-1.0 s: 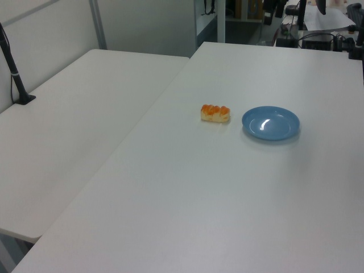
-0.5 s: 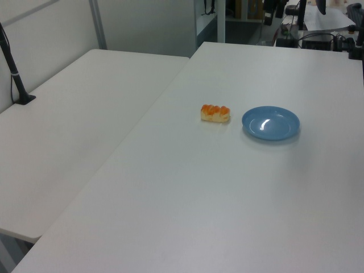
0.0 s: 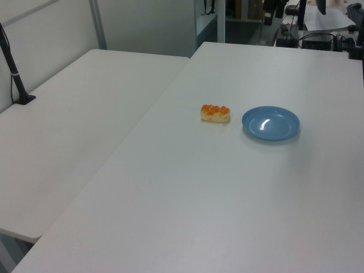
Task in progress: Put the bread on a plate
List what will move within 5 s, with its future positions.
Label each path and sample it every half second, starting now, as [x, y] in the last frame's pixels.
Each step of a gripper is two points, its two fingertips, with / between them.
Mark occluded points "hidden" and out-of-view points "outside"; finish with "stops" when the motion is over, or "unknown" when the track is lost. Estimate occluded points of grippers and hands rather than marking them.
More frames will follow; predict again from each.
orange-topped bread roll: [216, 114] [216, 114] [216, 114] [216, 114] [216, 114] [216, 114] [216, 114] [216, 114] [216, 114] [214, 110] [221, 83]
gripper: [279, 18]/[268, 25] [279, 18]/[268, 25] [279, 18]/[268, 25] [278, 21]/[267, 28] [267, 34]/[256, 42] [251, 65]/[241, 75] [237, 85]/[226, 95] [228, 99]/[218, 110] [225, 106]/[214, 118] [223, 111]/[216, 118] [223, 77]/[217, 83]

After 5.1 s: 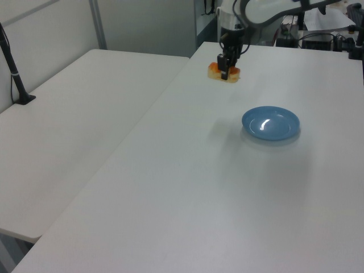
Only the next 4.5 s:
orange-topped bread roll: [224, 73] [253, 86] [266, 105] [270, 113] [271, 120] stops
gripper: [232, 73]/[225, 79] [261, 85]/[256, 91] [273, 105]/[268, 111] [277, 112]/[273, 119] [278, 111]/[272, 124] [279, 90]/[270, 104] [284, 17]/[271, 25] [280, 18]/[267, 26] [282, 16]/[269, 24] [281, 15]/[270, 22]

